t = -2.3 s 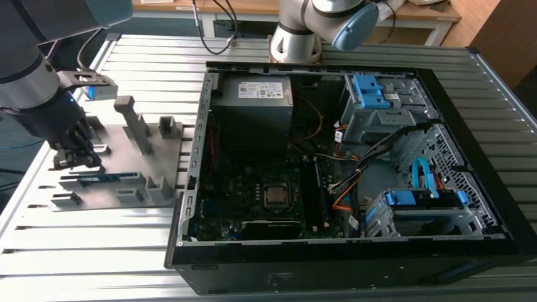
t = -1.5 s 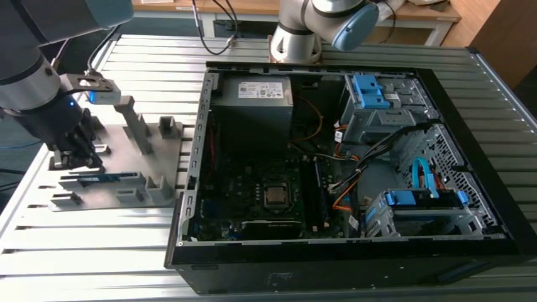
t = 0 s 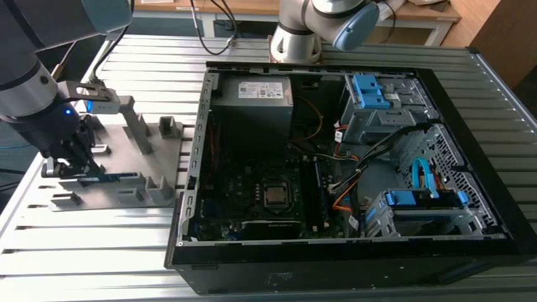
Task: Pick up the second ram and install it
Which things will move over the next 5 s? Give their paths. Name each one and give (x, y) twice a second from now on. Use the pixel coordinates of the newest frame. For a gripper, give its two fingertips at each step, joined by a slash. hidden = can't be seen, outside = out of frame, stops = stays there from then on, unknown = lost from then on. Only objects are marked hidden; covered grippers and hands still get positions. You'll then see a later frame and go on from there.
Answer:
gripper: (92, 172)/(92, 172) (92, 171)/(92, 173) (94, 168)/(90, 176) (95, 169)/(91, 179) (101, 172)/(98, 181) (105, 173)/(102, 182) (105, 173)/(102, 182) (105, 175)/(103, 180) stops

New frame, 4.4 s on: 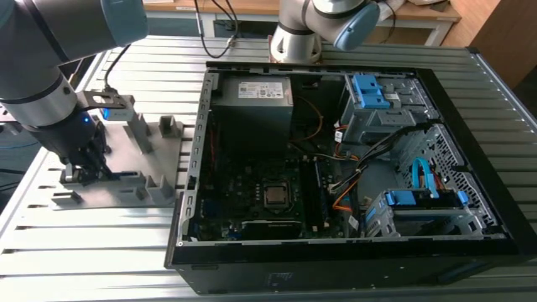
RAM stick: (101, 177) (99, 175) (97, 173) (95, 171) (93, 169) (90, 165) (88, 161) (85, 157) (82, 153) (79, 150) (76, 146)
gripper: (104, 176)/(104, 178) (105, 176)/(104, 177) (105, 176)/(104, 177) (102, 172)/(101, 174) (98, 167)/(98, 169) (95, 163)/(95, 165) (92, 160)/(92, 162) (89, 155)/(88, 157) (86, 151)/(85, 153) (83, 147)/(82, 149) (80, 143)/(79, 145)

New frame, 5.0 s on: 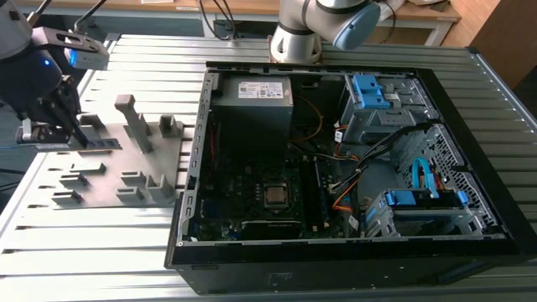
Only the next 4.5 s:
RAM stick: (76, 146) (72, 142) (69, 138) (66, 134) (62, 131) (59, 127) (55, 123) (52, 120) (47, 115) (42, 109)
gripper: (80, 143)/(79, 145) (77, 139)/(76, 141) (74, 136)/(73, 138) (71, 132)/(70, 134) (68, 128)/(67, 130) (65, 125)/(65, 127) (63, 121)/(62, 123) (60, 117)/(59, 119) (56, 113)/(55, 115) (51, 106)/(50, 108)

